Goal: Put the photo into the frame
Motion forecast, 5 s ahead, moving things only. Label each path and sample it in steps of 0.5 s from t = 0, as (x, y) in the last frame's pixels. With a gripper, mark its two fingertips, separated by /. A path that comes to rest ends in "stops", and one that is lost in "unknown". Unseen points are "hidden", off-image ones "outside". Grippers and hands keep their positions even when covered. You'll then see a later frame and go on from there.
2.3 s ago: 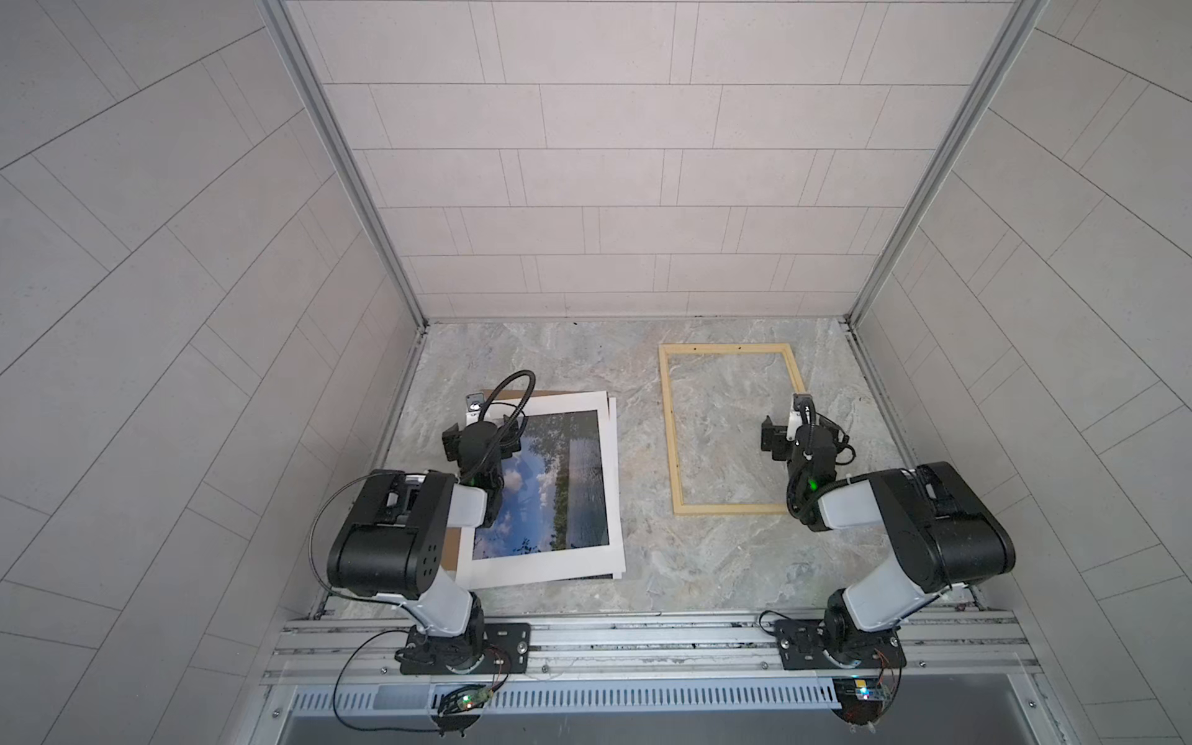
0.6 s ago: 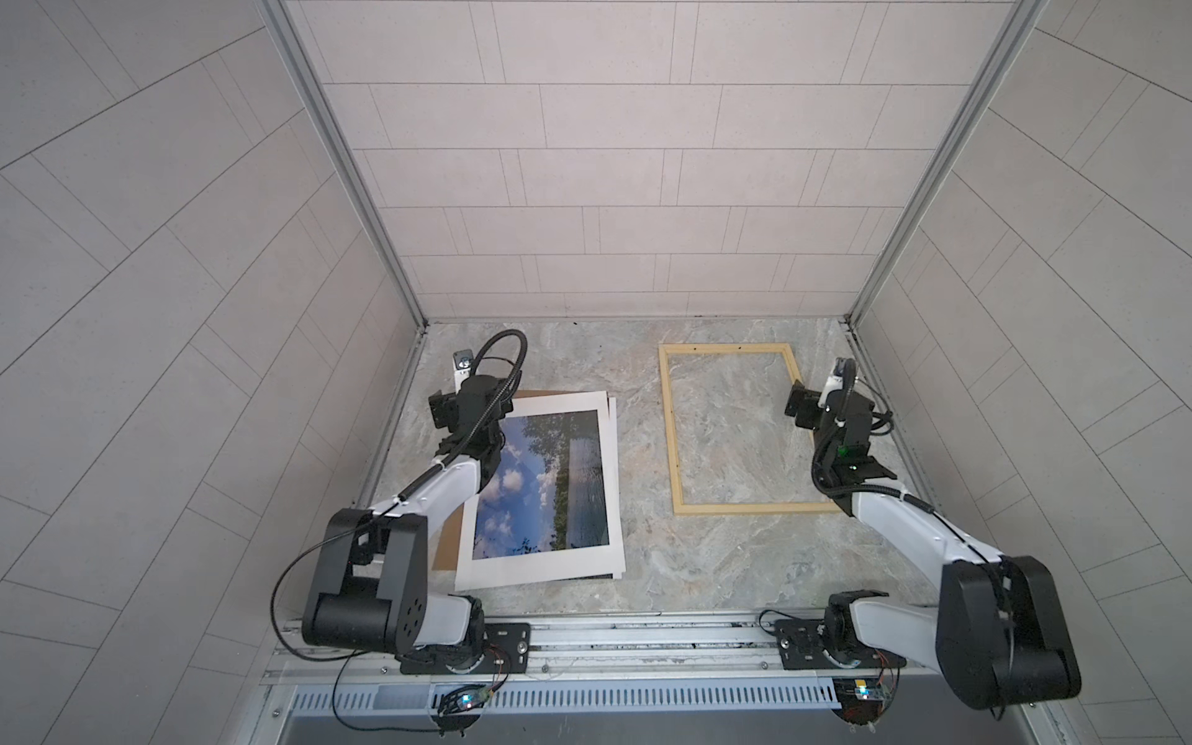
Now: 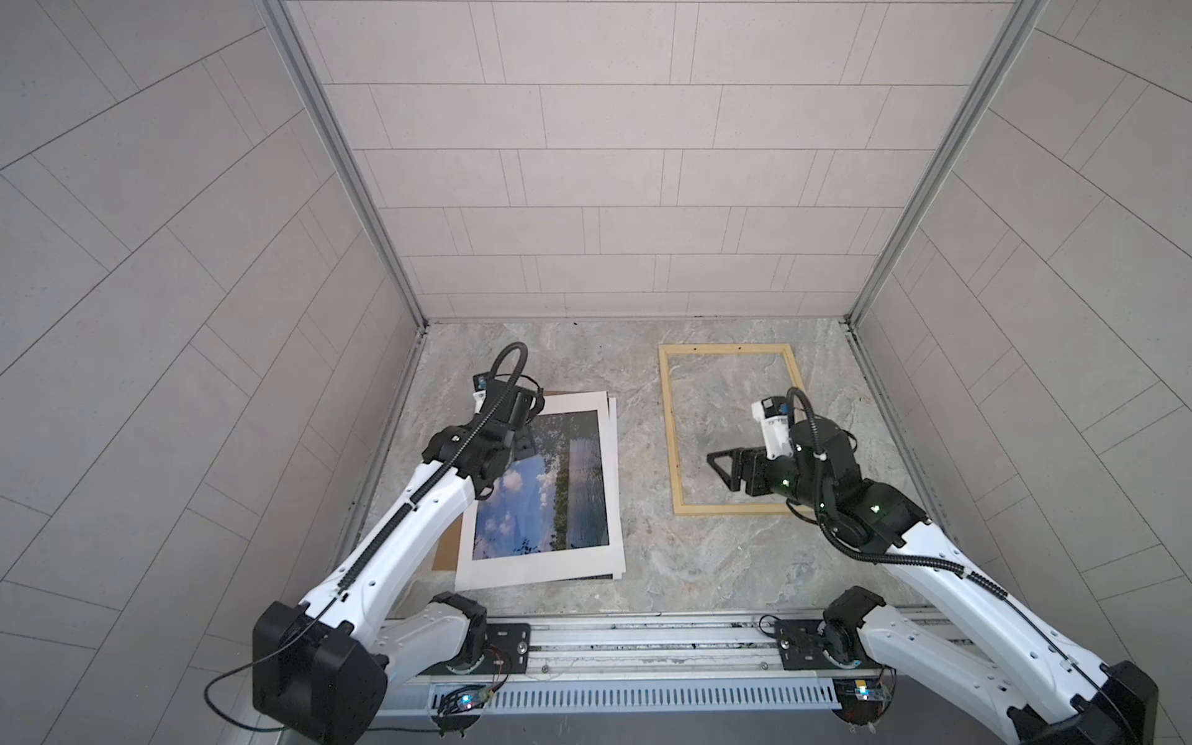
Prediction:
left gripper: (527, 456)/(499, 441) (552, 499)/(536, 483) (563, 526)/(552, 510) (564, 530)/(554, 517) (565, 529)/(556, 516) (566, 529)/(557, 516) (566, 523)/(557, 510) (568, 506)/(561, 494) (584, 509)/(579, 496) (609, 518)/(605, 508) (618, 520)/(615, 512)
right gripper: (730, 488)/(708, 456) (677, 545)/(655, 527) (638, 561)/(621, 551) (621, 551)/(613, 544) (617, 544)/(609, 536) (615, 540)/(605, 531) (618, 540)/(615, 535) (693, 487)/(689, 480) (744, 488)/(740, 482) (764, 502)/(760, 496) (764, 510)/(758, 503)

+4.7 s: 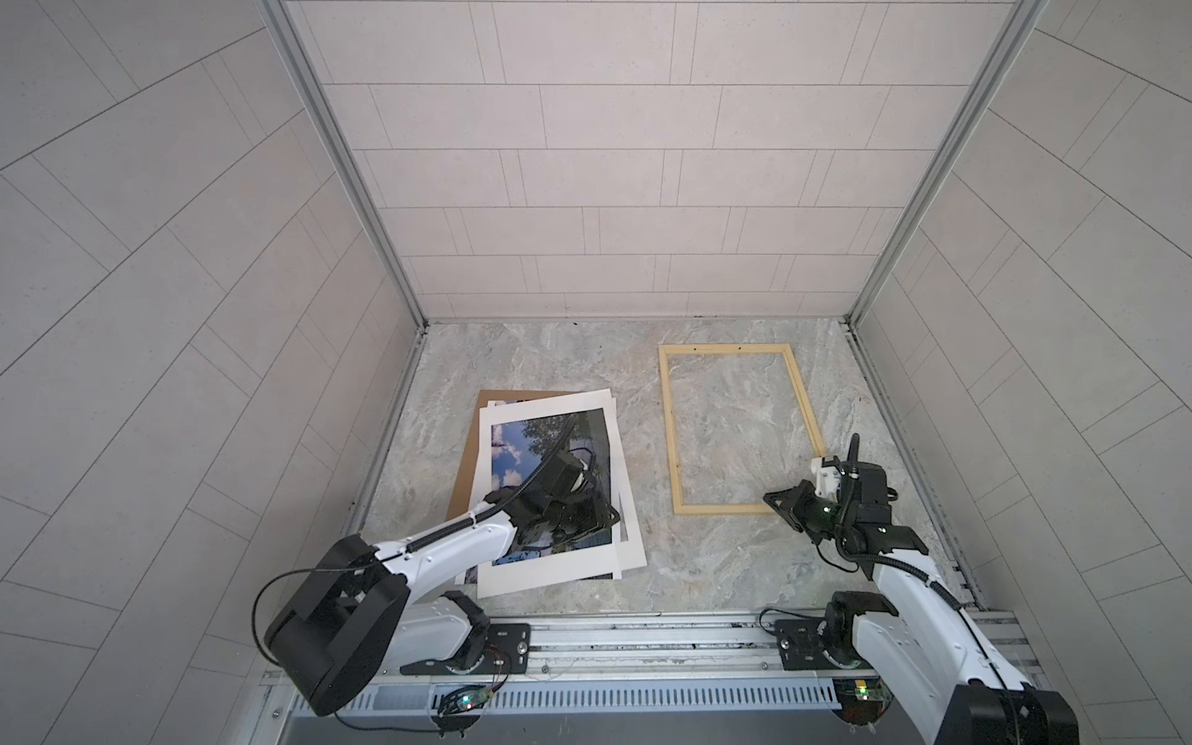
left gripper: (618, 520)/(615, 512) (618, 520)/(615, 512) (621, 520)/(618, 512) (624, 520)/(620, 512) (621, 521)/(617, 514) (622, 521)/(618, 514) (622, 518)/(619, 510) (618, 511)/(616, 503) (606, 509)/(603, 501) (618, 494)/(617, 489) (618, 478)/(618, 473)
right gripper: (767, 501)/(764, 495) (761, 517)/(754, 508) (757, 521)/(749, 512) (753, 508)/(749, 502) (749, 520)/(744, 513) (740, 505)/(736, 498) (729, 502)/(728, 497) (731, 490)/(729, 484) (726, 476)/(724, 468) (726, 475)/(724, 468) (726, 497)/(724, 489)

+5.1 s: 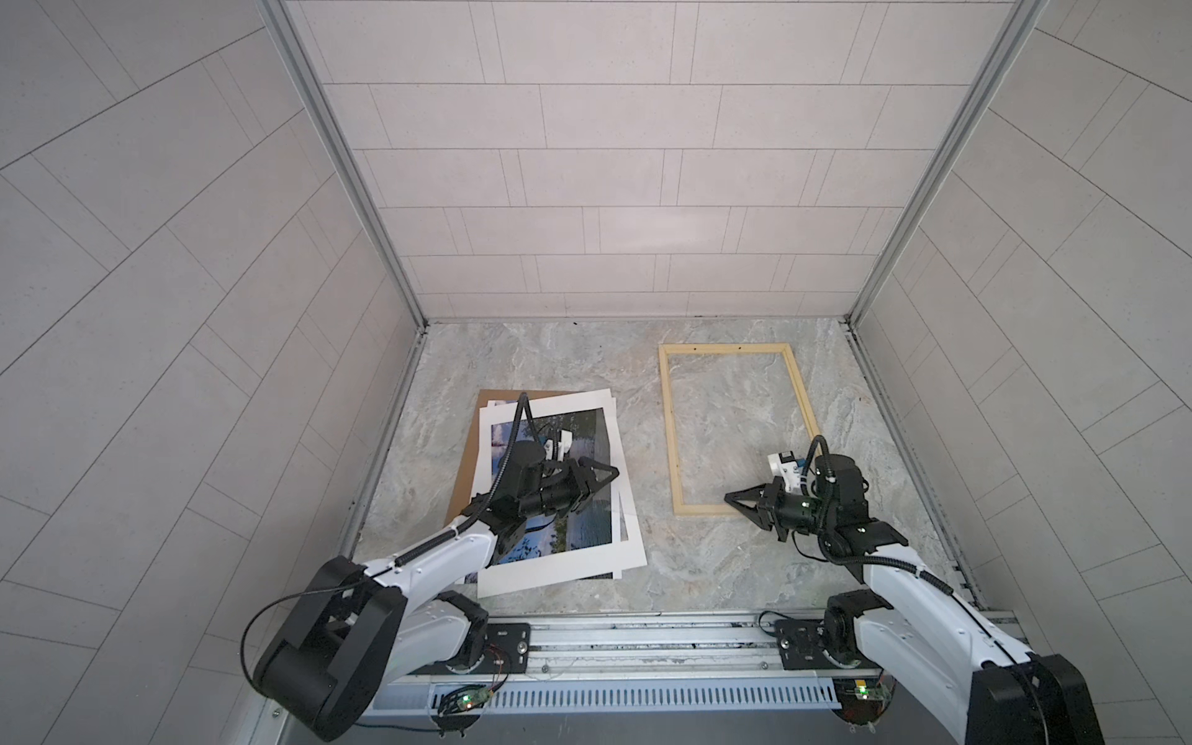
light wooden picture frame: (741, 427) (741, 427) (741, 427) (741, 427) (741, 427) (727, 427) (708, 427) (708, 427) (714, 429) (739, 441) (738, 441)
clear plastic sheet: (553, 486) (553, 486) (553, 486) (553, 486) (553, 486) (563, 469) (610, 413) (706, 351) (720, 418) (738, 437) (737, 432)
left gripper: (618, 475)/(618, 469) (618, 488)/(618, 482) (615, 475)/(615, 470) (611, 462)/(611, 456) (607, 460)/(607, 454) (598, 434)/(598, 429) (623, 372)/(623, 368) (696, 285)/(695, 280) (698, 375)/(697, 371) (690, 406)/(690, 401) (686, 392)/(686, 387)
right gripper: (726, 501)/(724, 494) (726, 507)/(723, 501) (755, 461)/(750, 449) (784, 410)/(782, 395) (788, 421)/(786, 406) (777, 426)/(773, 413) (768, 444)/(758, 434) (787, 475)/(772, 457) (821, 489)/(803, 461) (815, 489)/(801, 460) (833, 465)/(820, 445)

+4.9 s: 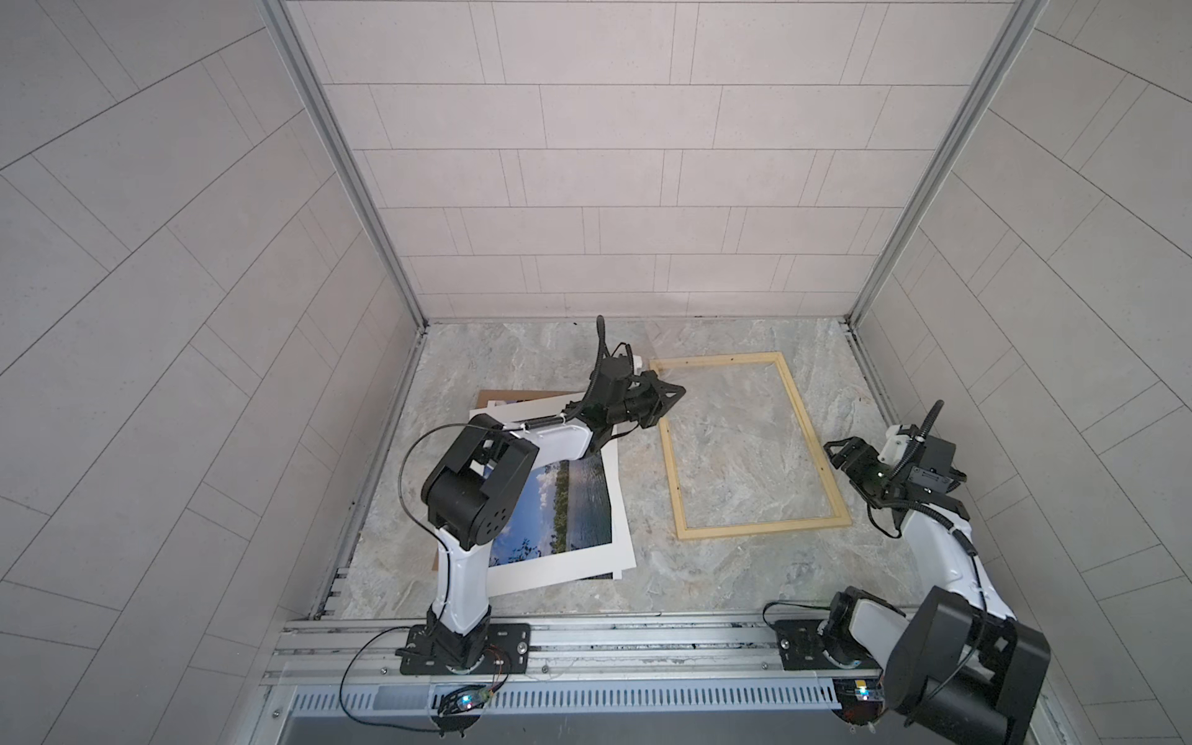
light wooden picture frame: (739, 441) (735, 440) (715, 438) stops
clear plastic sheet: (738, 432) (734, 432) (719, 434) stops
left gripper: (685, 393)/(685, 387) (688, 388)/(688, 384) (676, 402)/(676, 397) (678, 415)/(678, 411) (680, 419)/(680, 415) (682, 423)/(682, 419) (682, 425)/(682, 421) (682, 427)/(682, 421) (672, 442)/(672, 436) (665, 450)/(665, 444) (665, 451)/(665, 445)
right gripper: (836, 466)/(825, 445) (818, 463)/(802, 447) (797, 473)/(782, 456) (802, 476)/(787, 452) (810, 469)/(808, 440) (805, 447)/(816, 417) (808, 436)/(823, 408) (792, 445)/(803, 417) (776, 453)/(778, 437) (764, 453)/(762, 444) (765, 470)/(763, 463)

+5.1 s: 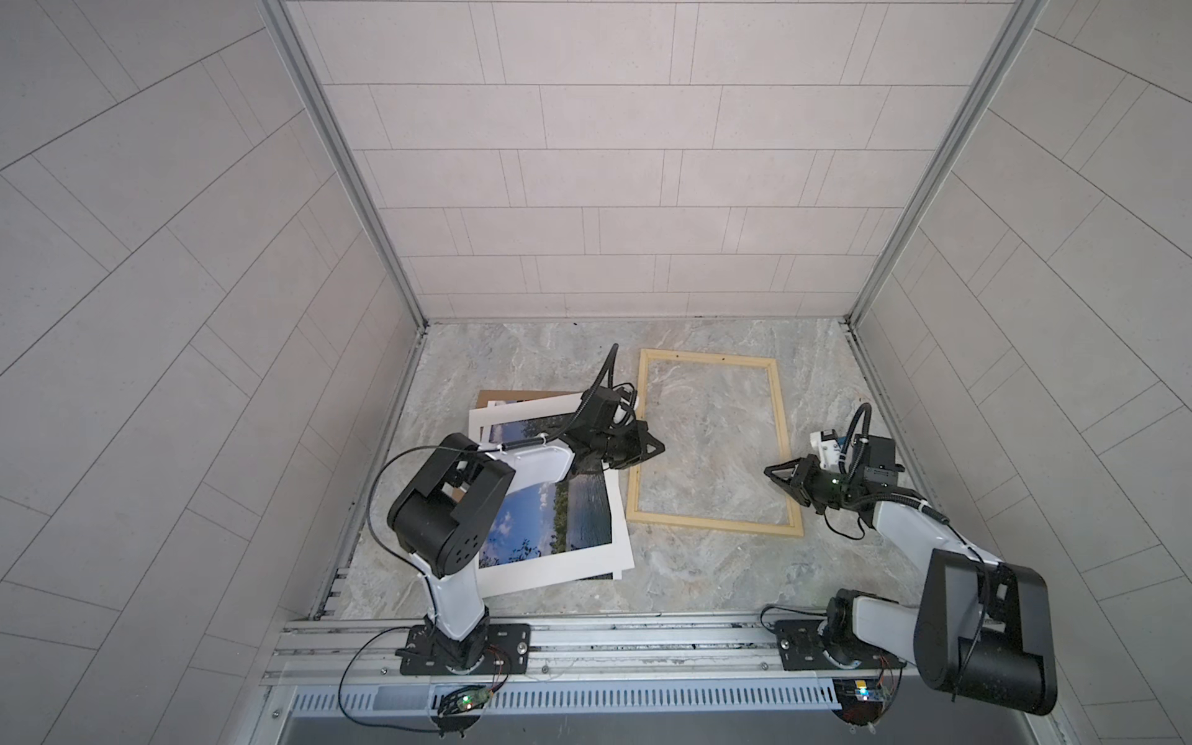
left gripper: (665, 451)/(665, 445) (661, 456)/(659, 451) (659, 458)/(657, 452) (658, 460)/(656, 454) (656, 462)/(655, 457) (654, 466)/(654, 461) (657, 469)/(657, 463) stops

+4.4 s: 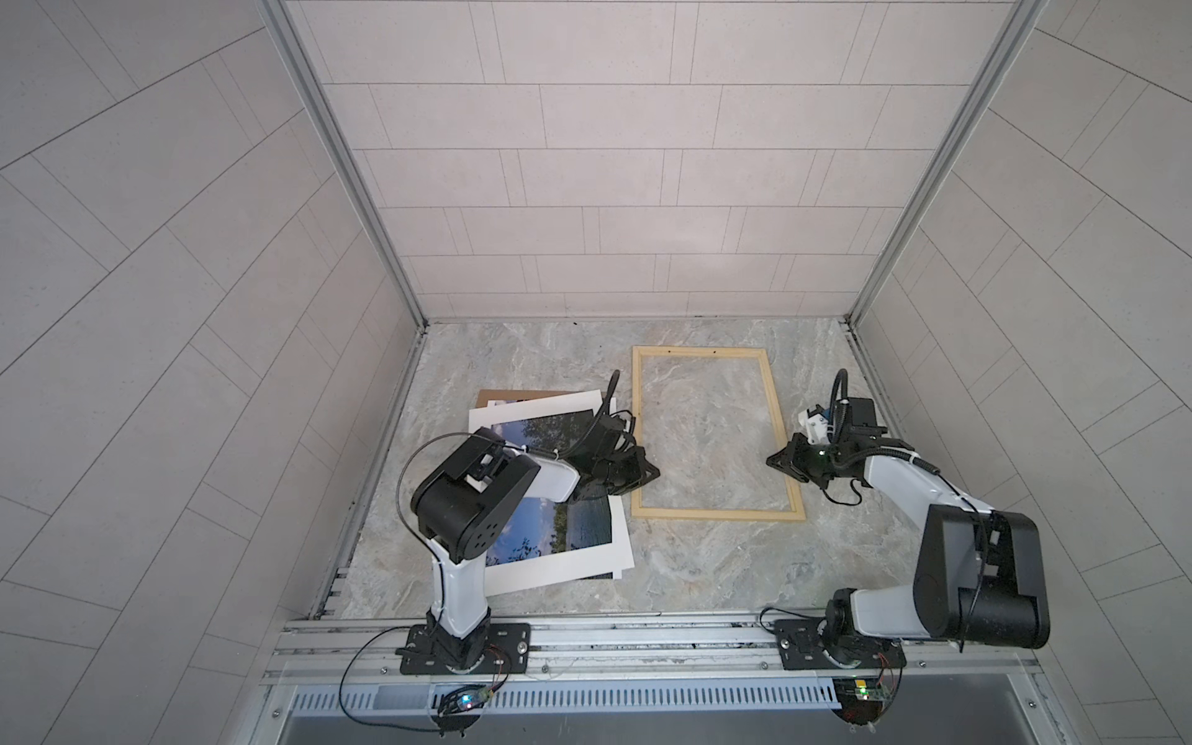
left gripper: (659, 475)/(659, 469) (660, 474)/(659, 468) (661, 473)/(659, 467) (659, 471)/(658, 466) (654, 471)/(654, 466) (654, 469)/(654, 464) (649, 465)/(649, 459) (644, 472)/(644, 466) (643, 467)/(643, 461) (635, 459)/(635, 454) (625, 451)/(625, 447)
right gripper: (767, 464)/(766, 458) (766, 466)/(765, 460) (766, 467)/(764, 462) (784, 466)/(775, 453) (777, 469)/(766, 458) (775, 469)/(764, 458) (772, 471)/(761, 460) (769, 477)/(758, 466) (771, 480)/(760, 470) (762, 494)/(749, 478) (750, 510)/(735, 486)

